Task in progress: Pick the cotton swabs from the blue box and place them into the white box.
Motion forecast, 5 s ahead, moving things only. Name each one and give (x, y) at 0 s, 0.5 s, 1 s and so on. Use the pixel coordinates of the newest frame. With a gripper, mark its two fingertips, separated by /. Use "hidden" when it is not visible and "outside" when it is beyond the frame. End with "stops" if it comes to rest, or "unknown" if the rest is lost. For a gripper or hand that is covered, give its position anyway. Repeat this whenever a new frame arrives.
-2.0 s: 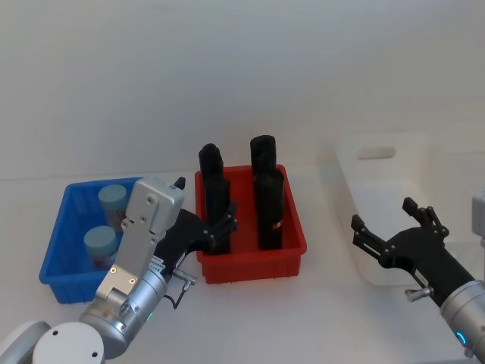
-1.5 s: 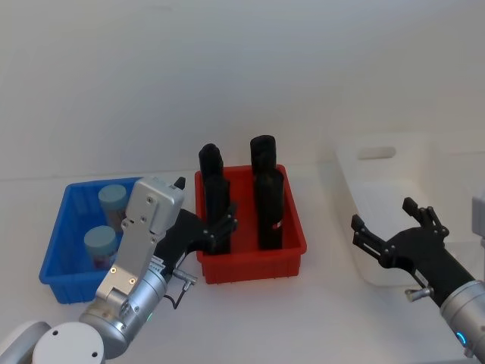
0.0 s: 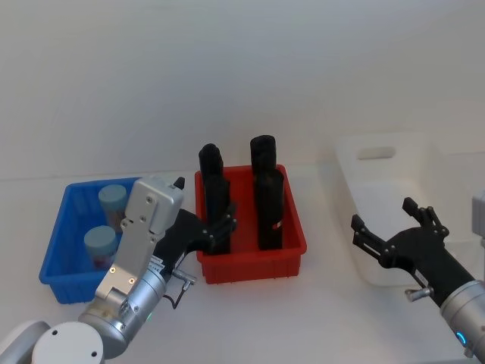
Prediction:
cotton swab jar with blue lid: (102, 247) (102, 247) hidden (102, 247) (102, 247) (102, 247) (102, 247) (100, 247) (99, 243) (113, 220) (139, 196)
robot's left gripper: (180, 184)/(230, 207) (161, 186)/(209, 205) (139, 192)/(186, 206) (108, 202)/(154, 211) (87, 214)/(132, 220) (76, 223)/(121, 227) (74, 226)/(117, 228) (76, 231)/(115, 232) (80, 230)/(109, 229) (92, 201)/(122, 203) (122, 168)/(152, 176)

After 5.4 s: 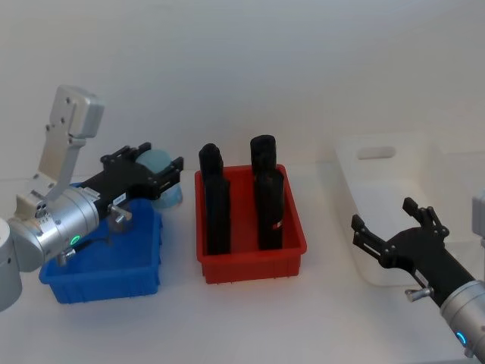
cotton swab jar with blue lid: (160, 179) (204, 171) (243, 174) (256, 176) (261, 177) stops
robot's left gripper: (150, 150)/(179, 163) (200, 137)/(226, 158) (246, 137)/(268, 164) (260, 139)/(281, 168) (264, 140)/(285, 169) stops
robot's right gripper: (355, 220)/(404, 202) (355, 220)/(404, 202) (355, 220)/(404, 202) (355, 220)/(404, 202) (348, 225)/(394, 202) (327, 223)/(367, 192) (299, 214)/(333, 179) (276, 215)/(304, 176) (265, 214)/(290, 174) (260, 211)/(282, 171) (253, 207)/(270, 172)

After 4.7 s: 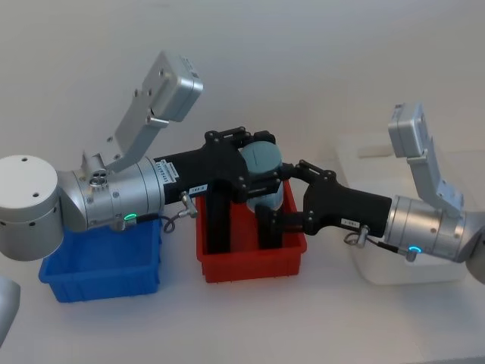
cotton swab jar with blue lid: (262, 177) (262, 176) (261, 174) (267, 174) (284, 175) (327, 168) (364, 167) (401, 166) (423, 169) (422, 178) (414, 238)
robot's right gripper: (256, 211)/(277, 170) (252, 203)/(265, 175) (250, 201)/(262, 174) (253, 202)/(265, 174) (274, 200)/(288, 175) (315, 191)/(335, 170) (357, 181)/(380, 165) (394, 177)/(421, 166) (405, 183)/(434, 176) (404, 192)/(431, 186) (396, 195)/(438, 187)

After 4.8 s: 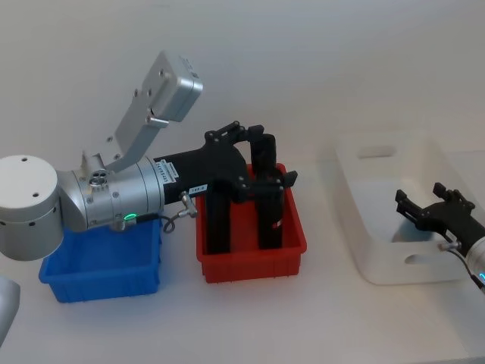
cotton swab jar with blue lid: (414, 234) (415, 244) (416, 248) (416, 248) (416, 248) (416, 248) hidden hidden hidden hidden hidden
robot's left gripper: (259, 133)/(291, 178) (259, 133)/(291, 178) (259, 133)/(291, 178) (259, 133)/(291, 178) (256, 136)/(289, 179) (241, 144)/(279, 183) (224, 155)/(265, 190) (204, 168)/(249, 197) (184, 182)/(233, 206) stops
robot's right gripper: (399, 194)/(434, 187) (397, 195)/(439, 186) (401, 190)/(444, 180) (404, 184)/(448, 173) (399, 187)/(443, 175) (375, 205)/(421, 190) (357, 218)/(405, 201) stops

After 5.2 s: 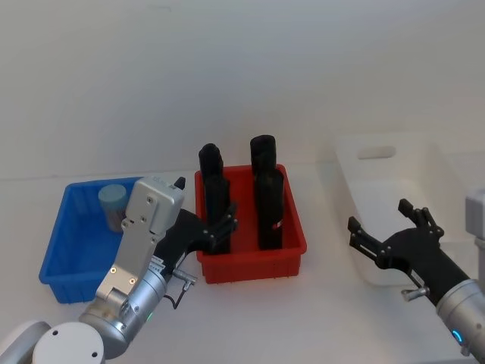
black roll with red label: (270, 210) (270, 210) (270, 210) (270, 210) (270, 210) (270, 210) (270, 210) (269, 210) (269, 205) (278, 187) (299, 160)
robot's right gripper: (351, 222)/(400, 204) (331, 225)/(375, 205) (304, 219)/(343, 195) (281, 215)/(316, 191) (268, 213)/(301, 187) (262, 208)/(294, 182) (256, 202)/(287, 177) (252, 196)/(277, 175) (252, 189)/(267, 176) (258, 166)/(275, 154) (287, 136)/(307, 125)

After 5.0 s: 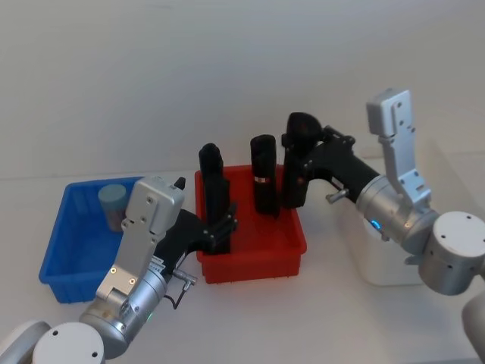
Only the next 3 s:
cotton swab jar with blue lid: (416, 248) (416, 248) (416, 247) (416, 246) (423, 248) (427, 250) (429, 250)
black roll with red label: (299, 160) (352, 149) (378, 165) (384, 199) (366, 214) (361, 215) (361, 215)
robot's right gripper: (287, 136)/(307, 125) (343, 120)/(366, 111) (379, 126)/(404, 118) (378, 138)/(410, 128) (367, 147)/(415, 132) stops

